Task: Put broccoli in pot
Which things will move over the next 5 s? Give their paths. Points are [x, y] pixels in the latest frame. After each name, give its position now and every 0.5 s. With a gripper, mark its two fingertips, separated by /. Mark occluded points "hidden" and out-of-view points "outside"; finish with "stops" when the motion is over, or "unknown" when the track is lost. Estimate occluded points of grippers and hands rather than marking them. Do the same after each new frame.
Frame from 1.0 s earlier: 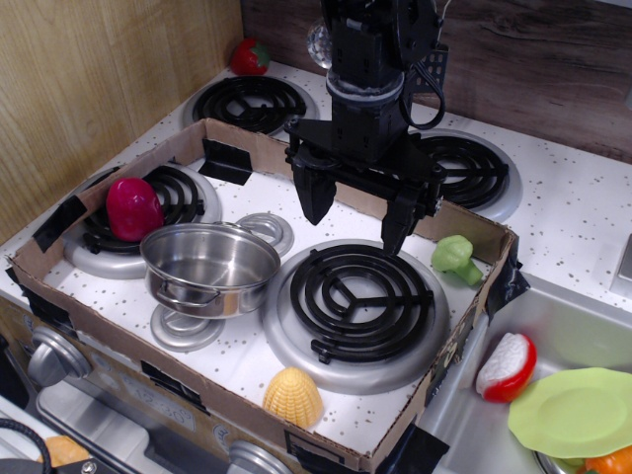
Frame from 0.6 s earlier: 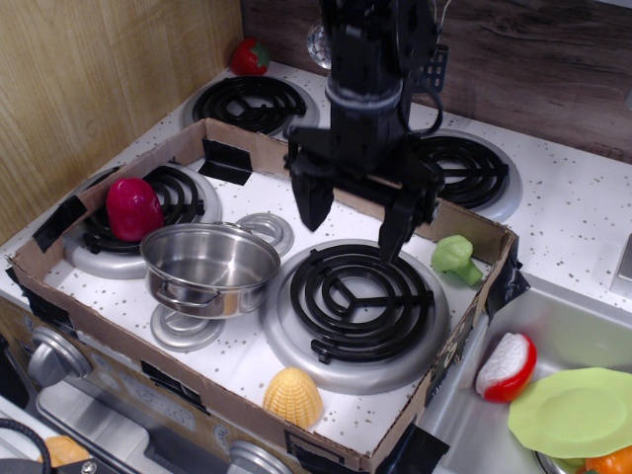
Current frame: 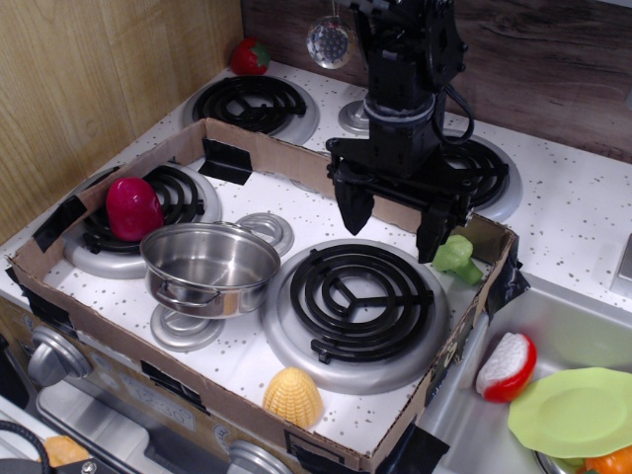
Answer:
green toy broccoli: [456, 259] [456, 259] [456, 258] [456, 257] [451, 253] [401, 247] [335, 216] [266, 198] [214, 207] [212, 236] [211, 253]
black robot gripper: [354, 235]/[425, 264] [379, 224]/[449, 253] [395, 239]/[460, 267] [411, 254]/[472, 281] [418, 258]/[470, 282] [366, 250]/[420, 277] [300, 222]/[354, 249] [238, 208]/[286, 233] [188, 215]/[235, 241] [178, 215]/[231, 242] [173, 215]/[228, 242]

